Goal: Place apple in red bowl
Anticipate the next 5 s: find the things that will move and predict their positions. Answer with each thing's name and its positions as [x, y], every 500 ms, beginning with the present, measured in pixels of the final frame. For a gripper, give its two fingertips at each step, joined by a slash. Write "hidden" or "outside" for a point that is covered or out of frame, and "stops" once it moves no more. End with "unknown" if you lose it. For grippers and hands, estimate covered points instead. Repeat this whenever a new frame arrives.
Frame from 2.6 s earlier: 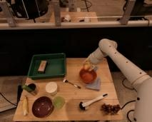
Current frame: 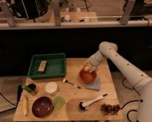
yellow-red apple: [87, 68] [87, 68] [87, 69] [87, 69] [87, 69] [87, 69] [87, 69] [87, 69] [87, 70] [88, 73] [90, 77]
robot's right gripper: [87, 71]/[85, 69] [87, 70]/[85, 69] [87, 71]/[85, 68] [88, 71]/[85, 69] [88, 72]/[84, 68] [87, 71]/[85, 69] [87, 72]/[85, 70] [89, 74]/[83, 68] [91, 76]/[81, 65] [92, 76]/[82, 65] [95, 76]/[85, 64]

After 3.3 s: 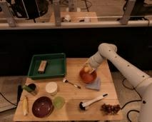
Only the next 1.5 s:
yellow-red apple: [87, 69] [87, 70] [87, 71] [90, 77]
robot's right gripper: [87, 72]/[84, 69] [91, 76]/[81, 66] [92, 76]/[81, 65] [93, 76]/[83, 64]

